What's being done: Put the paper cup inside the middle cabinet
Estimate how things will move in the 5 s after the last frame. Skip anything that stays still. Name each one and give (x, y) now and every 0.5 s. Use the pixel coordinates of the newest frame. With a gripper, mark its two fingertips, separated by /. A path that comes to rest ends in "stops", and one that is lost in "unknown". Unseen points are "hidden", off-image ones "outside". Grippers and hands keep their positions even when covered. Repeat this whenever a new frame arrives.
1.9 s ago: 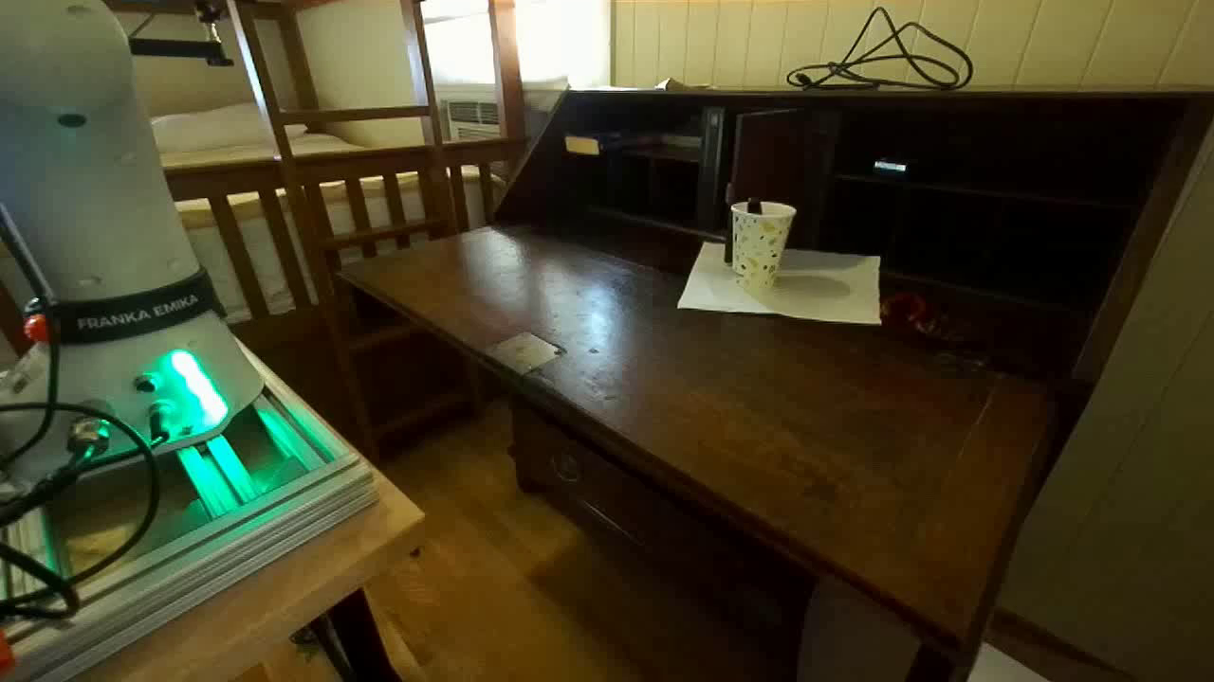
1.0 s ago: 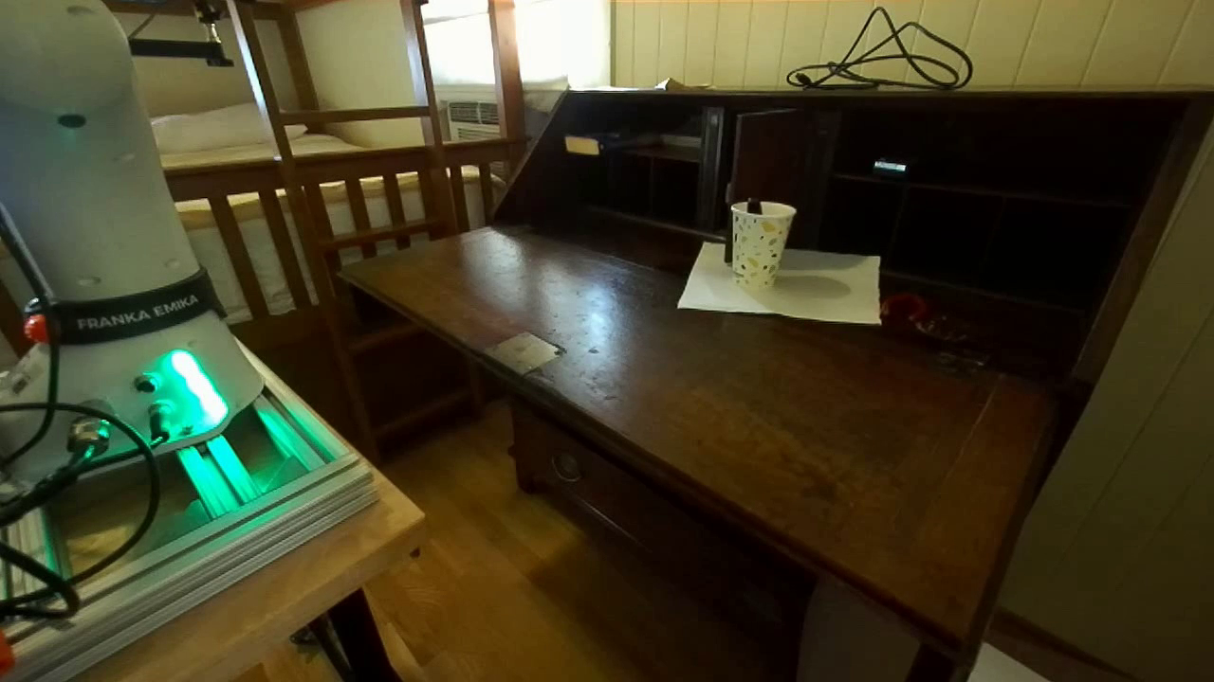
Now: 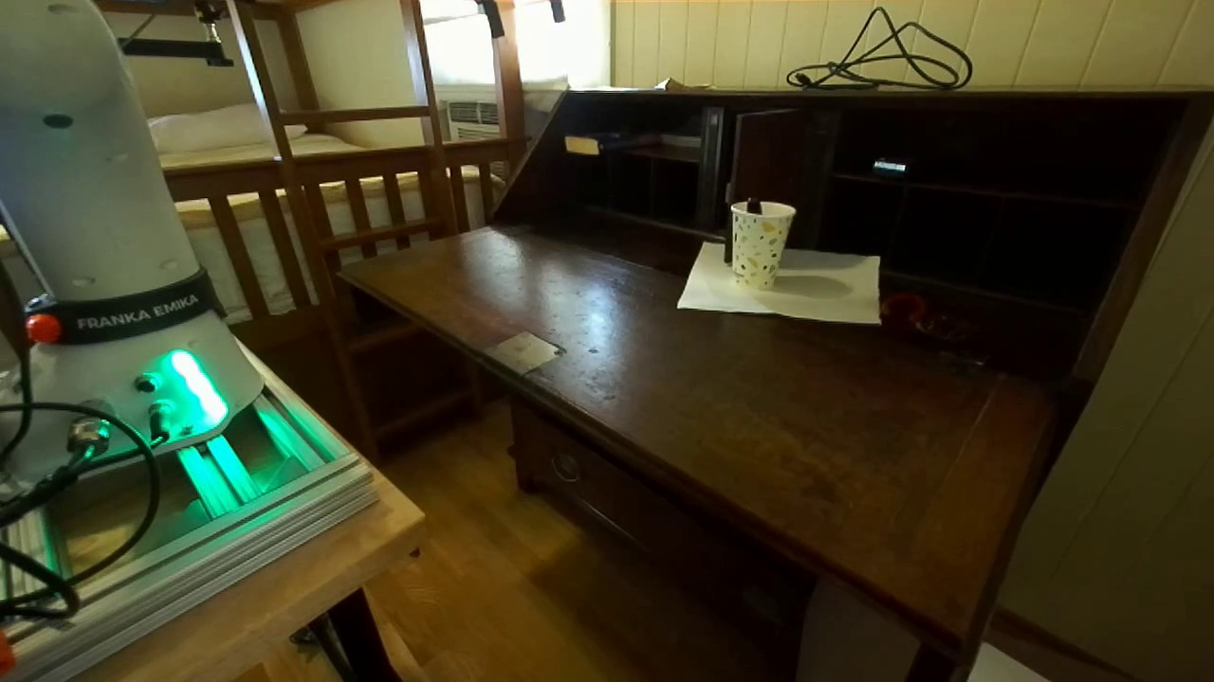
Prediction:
gripper: (560, 21)/(504, 36) (560, 21)/(504, 36) (630, 47)/(563, 67) (686, 96)/(613, 116) (711, 110)/(639, 132) (764, 139)/(698, 170) (780, 163)/(721, 193) (777, 170)/(723, 198) (767, 170)/(713, 195) (759, 187)/(713, 207) (740, 212)/(719, 220)

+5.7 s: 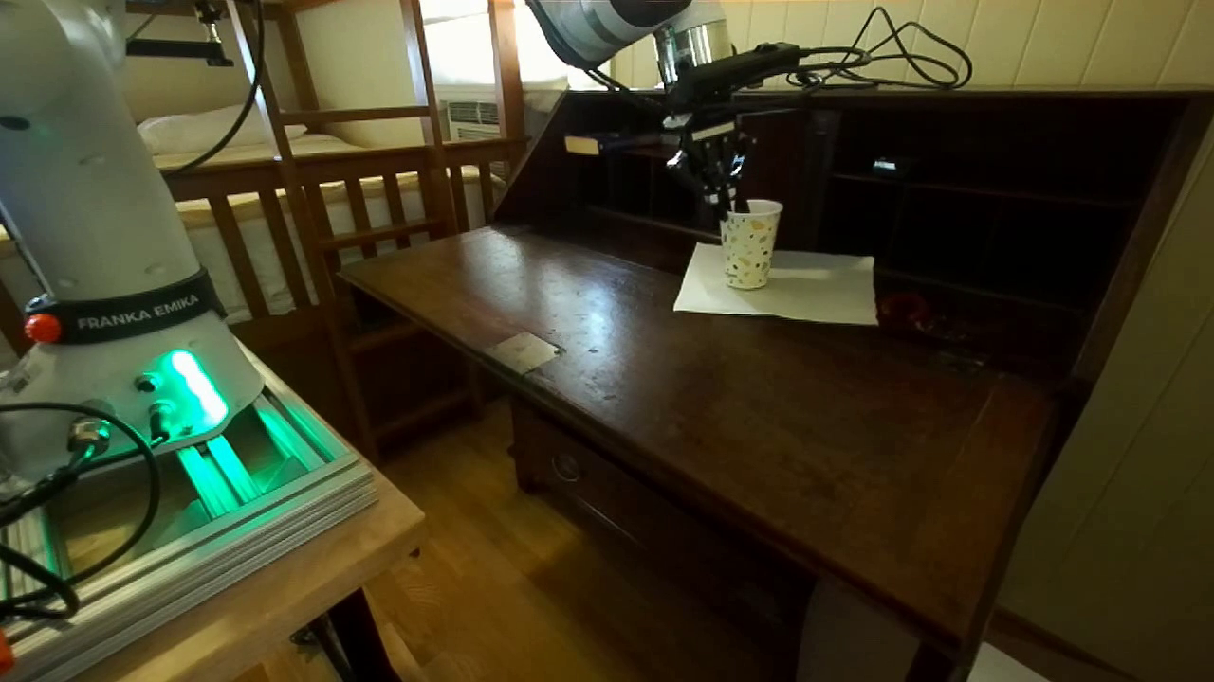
patterned white paper cup: (749, 243) (721, 214) (684, 184) (702, 158) (714, 163) (730, 167) (746, 169) (746, 172) (746, 180) (758, 191) (760, 198)
gripper: (726, 217)/(725, 218) (697, 189)/(696, 189) (651, 161)/(650, 162) (684, 136)/(683, 137) (686, 154)/(686, 155) (716, 152)/(715, 153) (729, 151)/(729, 152) (730, 157)/(729, 158) (730, 168)/(729, 168) (746, 168)/(746, 169) (750, 167)/(749, 168)

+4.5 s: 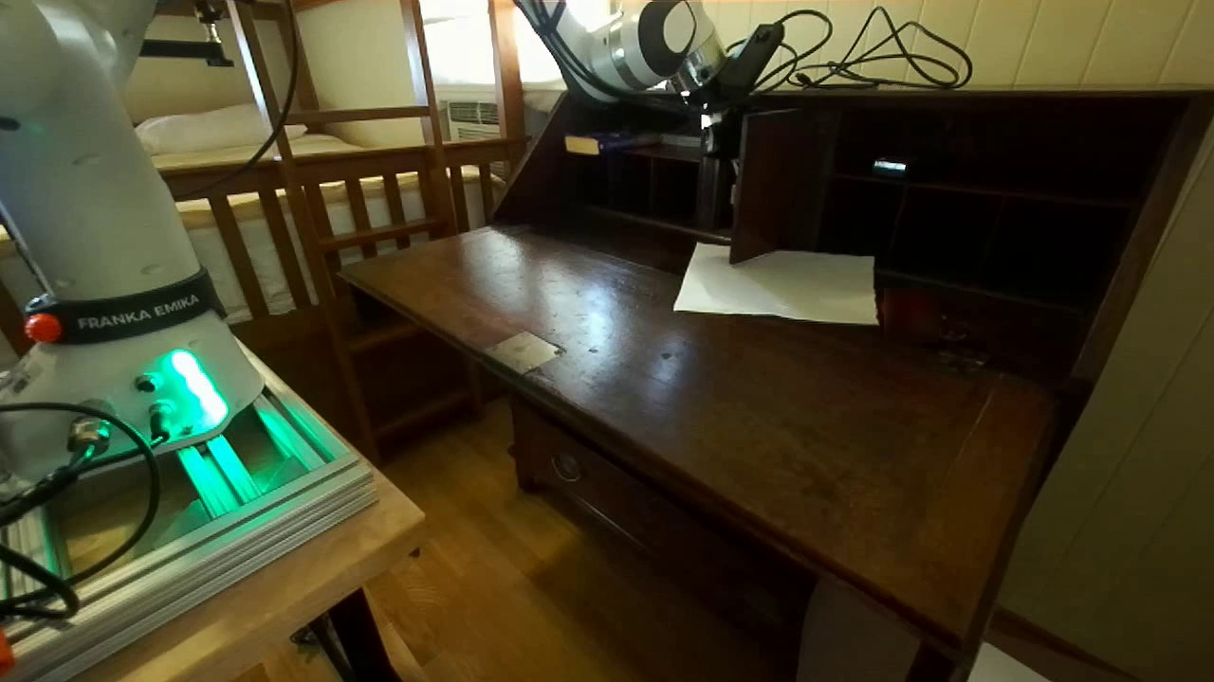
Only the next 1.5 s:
gripper: (747, 167)/(747, 168) (749, 167)/(748, 169) (747, 162)/(736, 183) (736, 147)/(718, 180)

